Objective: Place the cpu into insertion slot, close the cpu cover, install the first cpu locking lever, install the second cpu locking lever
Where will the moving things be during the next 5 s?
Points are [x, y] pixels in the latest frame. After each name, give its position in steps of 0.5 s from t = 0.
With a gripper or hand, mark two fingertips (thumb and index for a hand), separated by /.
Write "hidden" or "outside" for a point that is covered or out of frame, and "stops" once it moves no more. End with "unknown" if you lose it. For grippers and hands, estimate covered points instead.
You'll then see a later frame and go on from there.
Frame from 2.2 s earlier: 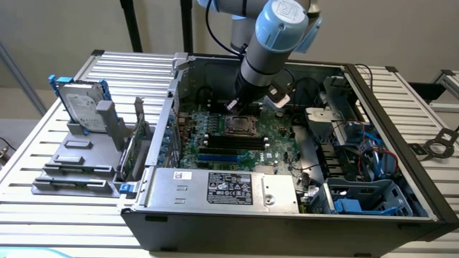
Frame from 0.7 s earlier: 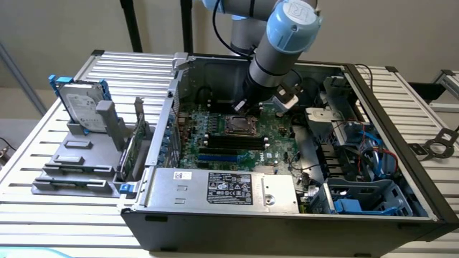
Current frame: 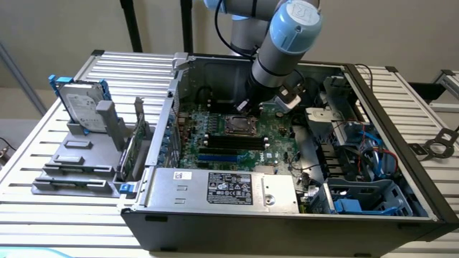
gripper: [246, 116]/[246, 116] [246, 115]/[246, 115] [244, 114]/[244, 114] [241, 112]/[241, 112] [239, 111]/[239, 111] [238, 111]/[239, 111] [238, 111]/[239, 111] [238, 111]/[239, 111] [238, 111]/[239, 111] [239, 107]/[239, 107] [239, 104]/[240, 104]

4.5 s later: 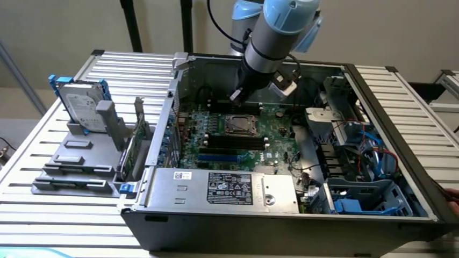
gripper: [239, 107]/[239, 107] [239, 104]/[240, 104] [239, 104]/[240, 104] [239, 104]/[240, 104] [239, 104]/[240, 104] [240, 104]/[240, 104] [240, 104]/[241, 104] [242, 99]/[242, 99] stops

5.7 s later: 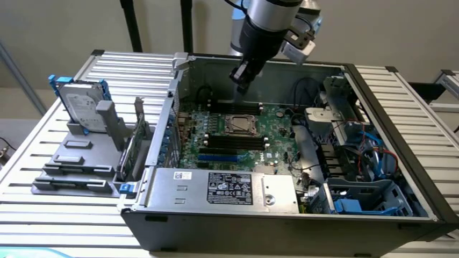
gripper: [242, 94]/[242, 94] [243, 90]/[243, 90] [243, 87]/[243, 87] [244, 86]/[244, 86] [245, 83]/[245, 83] [246, 82]/[246, 82] [247, 85]/[247, 85] [250, 87]/[250, 87] [251, 88]/[251, 88] [253, 81]/[253, 81] [255, 74]/[255, 74]

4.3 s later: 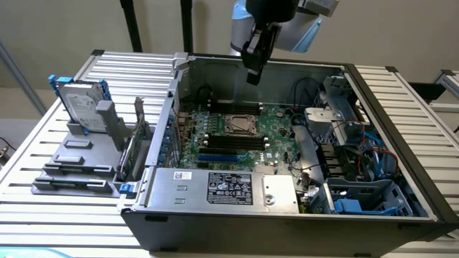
black camera mounting bracket: hidden hidden hidden hidden hidden [237, 55] [239, 51] [241, 45] [243, 48] [248, 58] [245, 51]
hand on the left: outside outside outside outside outside [184, 96]/[166, 102] [199, 76]/[192, 82] [217, 52]/[226, 57] [234, 39]/[254, 45] [242, 49]/[261, 57] [274, 26]/[278, 33]
hand on the right: outside outside outside outside outside [327, 4]/[344, 41] [322, 7]/[337, 45] [316, 11]/[327, 51] [315, 9]/[327, 49] [334, 0]/[351, 33] outside
gripper: [252, 84]/[252, 84] [254, 76]/[254, 75] stops

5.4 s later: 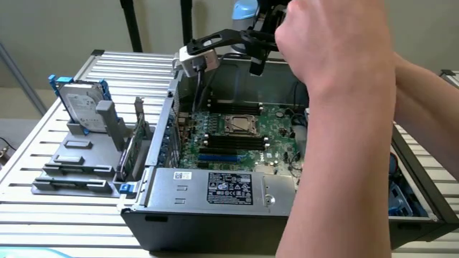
black camera mounting bracket: [240, 44] hidden hidden hidden hidden hidden hidden hidden [339, 6] [382, 24] [390, 26]
hand on the left: [305, 4]/[292, 10] [297, 44]/[284, 48] [288, 85]/[276, 86] [280, 126]/[269, 124] [272, 166]/[261, 162] [279, 167]/[269, 164] [282, 169]/[271, 165] [290, 85]/[274, 82] [298, 0]/[278, 0] outside outside
hand on the right: outside outside outside outside outside outside outside outside [402, 16]/[414, 28] [367, 24]/[353, 17] [357, 22]/[339, 11]

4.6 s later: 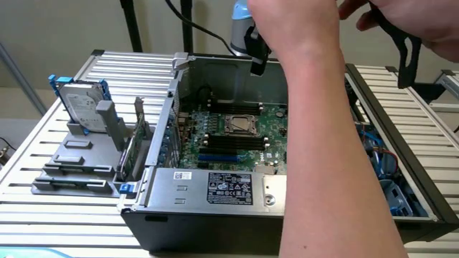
black camera mounting bracket: [390, 27] [390, 25] [393, 24] [397, 25] hidden hidden hidden hidden [242, 26] [245, 23] [251, 19]
hand on the left: outside outside outside outside outside outside outside outside [235, 21]/[256, 12] [240, 18]/[257, 11] [248, 12]/[259, 9]
hand on the right: [360, 26]/[341, 15] [356, 21]/[338, 10] [354, 19]/[337, 8] [352, 18]/[337, 7] outside outside outside outside [328, 5]/[357, 41] [333, 5]/[360, 40] [342, 4]/[364, 38]

